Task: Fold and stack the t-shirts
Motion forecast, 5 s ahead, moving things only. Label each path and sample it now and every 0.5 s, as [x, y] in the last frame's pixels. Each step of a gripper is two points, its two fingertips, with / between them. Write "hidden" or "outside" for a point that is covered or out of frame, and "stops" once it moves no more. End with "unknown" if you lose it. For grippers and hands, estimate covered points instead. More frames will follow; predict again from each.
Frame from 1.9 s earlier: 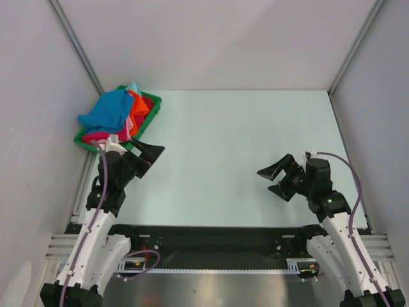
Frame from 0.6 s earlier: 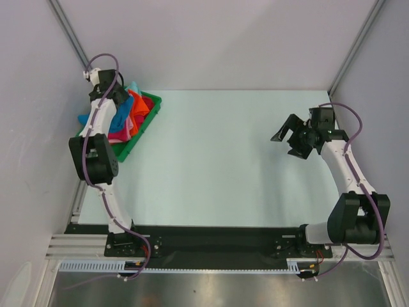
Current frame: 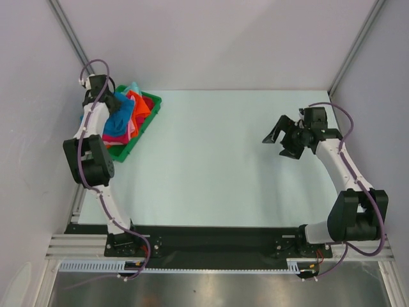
blue t-shirt: [110, 114] [115, 95] [189, 157] [220, 183] [221, 176] [223, 165] [225, 171] [225, 186] [221, 191] stops
robot's left gripper: [117, 108]/[117, 108] [108, 85]/[108, 85] [183, 136]/[200, 134] [191, 181]/[203, 180] [192, 187]/[198, 185] [197, 169]/[197, 169] [212, 113]/[212, 113] [157, 151]/[179, 149] [175, 197]/[194, 199] [187, 188]/[205, 194] [205, 203]/[220, 212]
robot's right gripper: [264, 141]/[280, 153] [251, 154]/[268, 161] [251, 167]/[269, 174] [240, 192]/[252, 196] [227, 204]/[236, 205] [235, 186]/[235, 186] [258, 133]/[258, 133] [230, 180]/[245, 180] [269, 197]/[283, 203] [274, 195]/[277, 196] [269, 191]/[281, 197]

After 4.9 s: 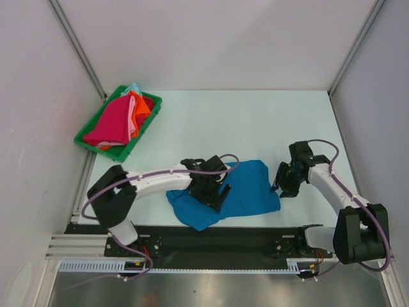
blue t-shirt: [221, 191] [224, 191] [224, 189] [226, 174] [217, 154] [218, 166] [228, 191] stops
robot's left gripper: [202, 201]/[219, 210] [215, 202]/[215, 202] [214, 195]/[214, 195] [212, 192]/[212, 192] [177, 133]/[177, 133] [195, 144]/[199, 149] [187, 162]/[200, 168] [201, 197]/[210, 202] [207, 198]/[207, 199] [207, 194]/[207, 194] [205, 193]/[205, 193]
robot's right gripper: [271, 191]/[280, 196] [270, 197]/[276, 200] [270, 195]/[279, 200] [274, 184]/[274, 184] [252, 107]/[252, 107] [276, 117]/[276, 117] [279, 152]/[291, 159] [265, 184]/[274, 190] [269, 186]/[277, 191] [270, 188]/[276, 191] [271, 191]/[274, 193]

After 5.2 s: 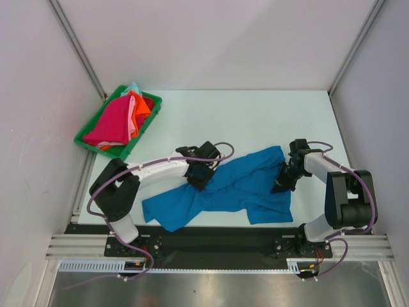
blue t-shirt: [228, 190] [230, 186] [229, 185] [229, 185] [229, 185] [229, 185] [230, 185] [238, 181] [237, 186] [233, 189] [231, 188]
robot's left gripper: [201, 189]/[201, 189] [185, 154]/[189, 156] [172, 175]/[186, 180] [184, 190]/[193, 194] [181, 191]/[181, 191] [173, 194]/[185, 198] [175, 195]/[175, 195] [163, 182]/[163, 182] [166, 181]/[166, 181] [172, 162]/[172, 162] [160, 161]/[175, 161]
robot's right gripper: [272, 192]/[272, 192] [286, 164]/[286, 164] [287, 168]/[287, 168] [283, 169]/[283, 169] [284, 169]/[284, 169] [292, 161]/[292, 161] [299, 149]/[299, 149] [319, 114]/[319, 114] [314, 145]/[314, 145] [309, 147]/[309, 147] [301, 146]/[301, 146]

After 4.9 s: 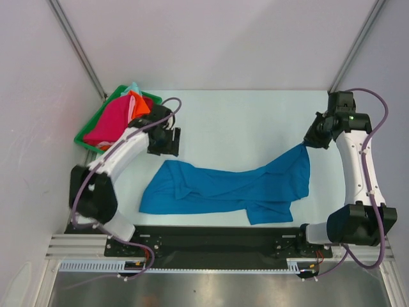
blue t-shirt: [231, 188] [229, 189] [229, 190] [229, 190] [229, 190] [229, 190] [229, 190] [229, 190] [229, 185] [229, 171] [233, 140]
robot's left gripper: [161, 154]/[177, 155] [166, 193]/[177, 187] [175, 205]/[178, 198] [176, 197]/[178, 191] [175, 200]/[177, 193] [176, 199]/[177, 195] [176, 197]/[178, 191] [177, 197]/[179, 191] [178, 196]/[178, 194] [171, 157]/[171, 157] [147, 86]/[147, 86]
robot's right gripper: [304, 144]/[304, 144] [291, 149]/[291, 149] [284, 152]/[284, 152] [284, 152]/[284, 152] [284, 151]/[284, 151] [285, 151]/[285, 151] [286, 150]/[286, 150] [286, 151]/[286, 151] [286, 151]/[286, 151] [295, 142]/[295, 142] [340, 74]/[340, 74]

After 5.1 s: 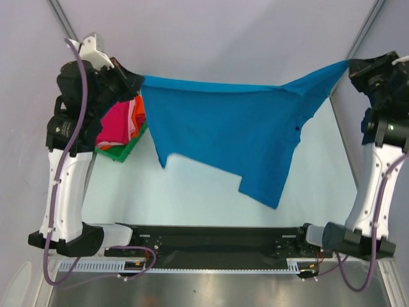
blue t-shirt: [236, 125] [242, 126] [232, 165] [242, 166] [240, 157] [240, 154] [237, 156] [234, 157] [234, 160] [239, 165] [238, 166]
robot's left gripper: [142, 76]/[142, 76] [58, 71]/[58, 71] [92, 68]/[92, 68] [166, 95]/[166, 95] [176, 95]/[176, 95] [180, 89]/[180, 89] [157, 47]/[157, 47] [74, 69]/[74, 69] [116, 58]/[116, 58] [173, 98]/[173, 98] [180, 99]/[180, 99]
robot's right gripper: [353, 61]/[353, 61] outside [403, 58]/[403, 58] [319, 85]/[319, 85] [304, 94]/[304, 94] [314, 93]/[314, 93] [361, 36]/[361, 36] outside [374, 50]/[374, 50] [308, 85]/[308, 85] [298, 103]/[298, 103]

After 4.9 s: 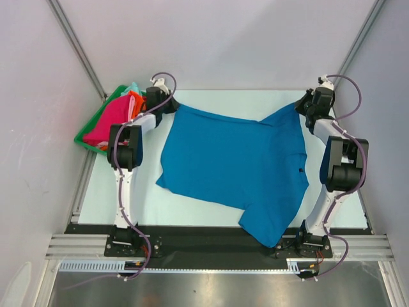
robot's left gripper: [179, 104]/[179, 104] [181, 106]/[181, 106] [178, 114]/[178, 114] [170, 116]/[170, 116] [171, 127]/[171, 127] [171, 129]/[171, 129] [163, 133]/[171, 130] [178, 120]/[185, 118] [180, 129]/[185, 126] [179, 129]/[185, 126] [181, 122]/[187, 119]
robot's right gripper: [297, 103]/[297, 103] [302, 108]/[302, 108] [305, 123]/[305, 123] [307, 135]/[307, 135] [305, 151]/[305, 151] [308, 155]/[308, 155] [298, 163]/[306, 170] [301, 138]/[308, 144] [298, 143]/[302, 147] [308, 144]/[308, 144] [309, 133]/[309, 133]

